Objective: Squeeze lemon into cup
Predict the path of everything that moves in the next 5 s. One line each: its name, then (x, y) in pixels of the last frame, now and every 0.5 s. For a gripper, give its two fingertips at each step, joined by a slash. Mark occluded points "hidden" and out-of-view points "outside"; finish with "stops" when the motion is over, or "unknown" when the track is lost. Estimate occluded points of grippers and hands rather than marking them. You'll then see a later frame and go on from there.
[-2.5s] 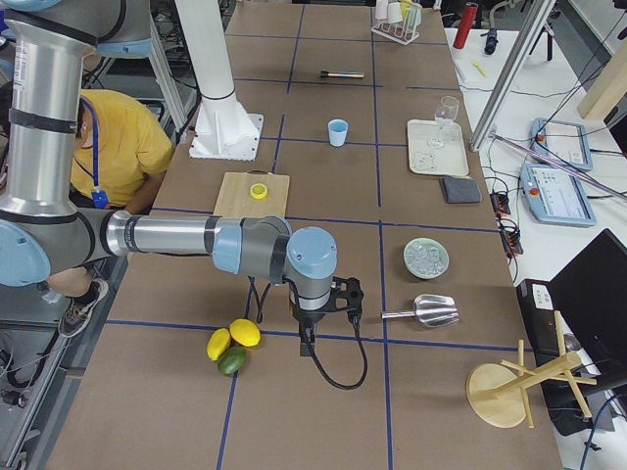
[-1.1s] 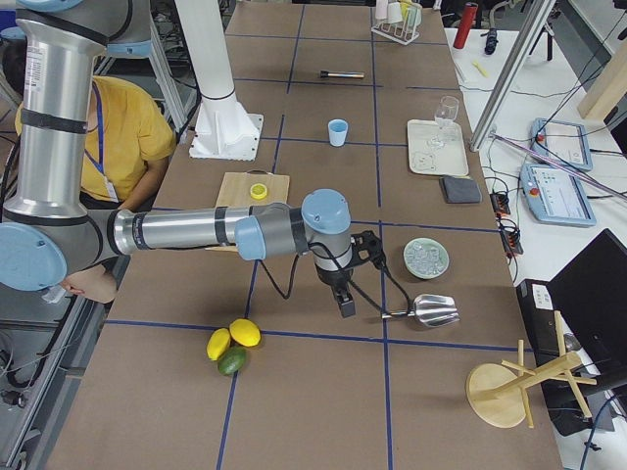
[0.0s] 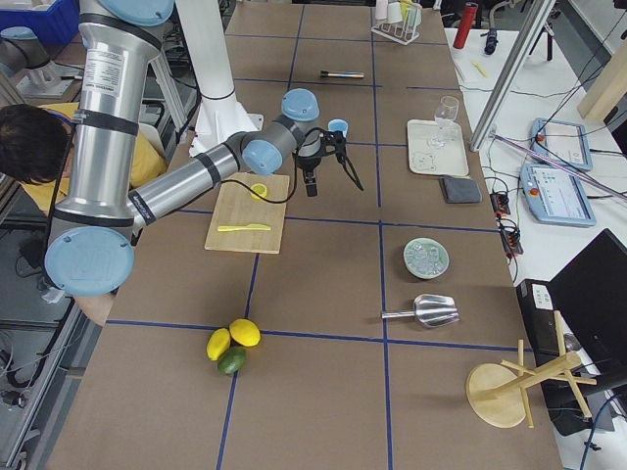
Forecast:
yellow lemon slice: (259, 189) (259, 189) (259, 189) (259, 189) (259, 189) (259, 189) (259, 189) (259, 187) (261, 178) (269, 160) (291, 140)
robot's right gripper: (310, 172)/(313, 197) (285, 164)/(284, 184) (270, 173)/(269, 192) (265, 177)/(263, 195) (262, 180)/(260, 197) (261, 183)/(259, 199) (260, 185)/(259, 200) (261, 187)/(259, 199) (261, 174)/(260, 187) (267, 157)/(265, 169) (290, 136)/(288, 143)

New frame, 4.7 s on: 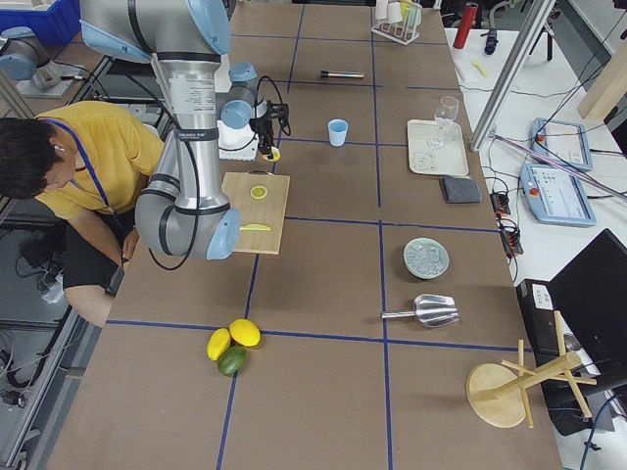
yellow lemon slice: (271, 154) (301, 132) (314, 127) (325, 123) (335, 120) (337, 120) hidden hidden hidden hidden hidden
robot's right gripper: (273, 151)/(271, 159) (301, 129)/(299, 136) (329, 115)/(327, 122) (339, 115)/(337, 122) (340, 117)/(338, 124) (338, 117)/(337, 123) (338, 114)/(337, 124) (338, 110)/(336, 124) (348, 119)/(349, 134) (361, 156)/(370, 173) (363, 227)/(375, 249)

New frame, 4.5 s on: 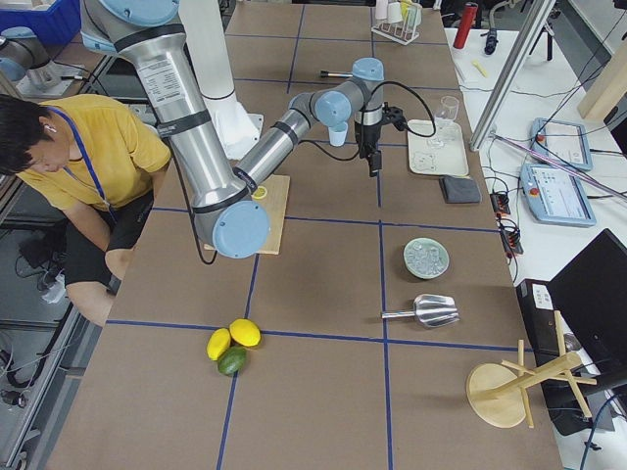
robot's left gripper: outside outside outside outside/(346, 3) (356, 12)/(350, 19) (353, 38)/(350, 44) (358, 48)/(354, 54) (372, 47)/(368, 54) (371, 53)/(368, 61) (360, 60)/(361, 69) (355, 69)/(356, 77)
robot's right gripper: (362, 159)/(372, 176) (362, 232)/(373, 255) (338, 279)/(341, 310) (309, 299)/(308, 334) (296, 306)/(295, 342) stops

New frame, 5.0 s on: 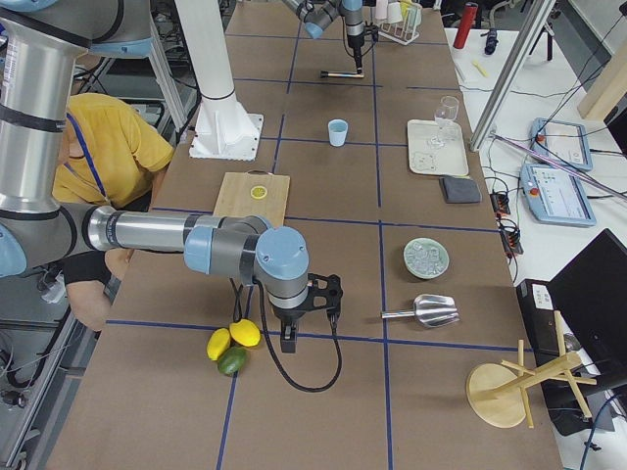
steel muddler with black tip: (342, 74) (342, 74) (342, 74) (342, 74) (349, 71) (353, 70) (355, 73) (356, 76) (355, 81) (352, 92) (349, 103)
robot's left gripper: (355, 68)/(356, 76) (351, 76)/(352, 83) (350, 75)/(350, 81) (350, 77)/(350, 81) (352, 75)/(351, 78) (377, 68)/(375, 72) (389, 62)/(386, 65) (375, 63)/(369, 64) (362, 72)/(355, 73) (360, 86)/(354, 88) (354, 95)/(348, 97)
robot's right gripper: (294, 307)/(291, 344) (293, 308)/(291, 345) (294, 308)/(291, 345) (294, 307)/(292, 344) (295, 307)/(292, 344) (294, 308)/(292, 345) (292, 314)/(289, 351) (292, 316)/(288, 353) stops

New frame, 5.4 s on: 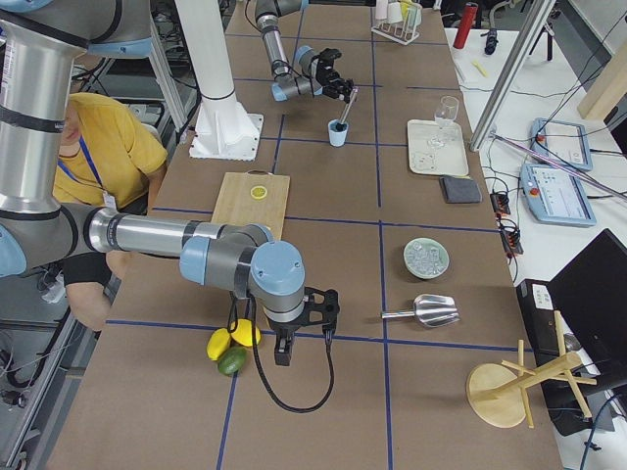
steel muddler with black tip: (347, 111) (348, 105) (349, 99) (357, 97) (367, 96) (360, 85) (353, 75) (350, 65) (348, 59) (346, 61) (345, 64)
robot's left gripper: (353, 102)/(347, 104) (351, 107)/(345, 109) (353, 93)/(347, 95) (366, 92)/(360, 96) (377, 96)/(372, 99) (370, 86)/(367, 90) (362, 77)/(361, 81) (357, 69)/(356, 73) (356, 62)/(355, 66) (353, 65)/(352, 69) (352, 67)/(352, 71)

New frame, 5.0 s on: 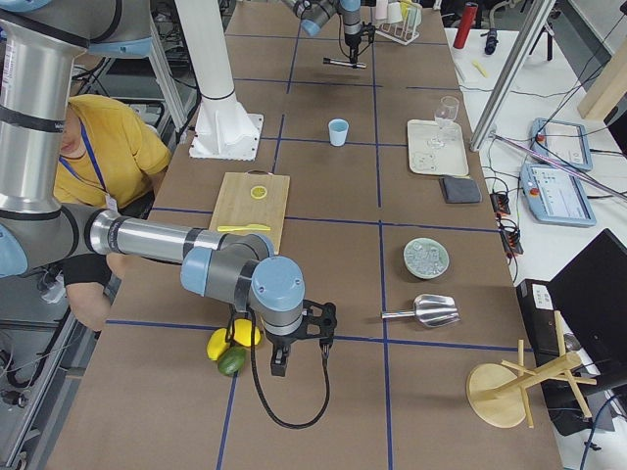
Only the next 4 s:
robot's left gripper: (352, 67)/(352, 71) (352, 69)/(351, 73) (353, 71)/(352, 74) (357, 60)/(353, 71) (372, 26)/(365, 38) outside/(358, 3) outside stops

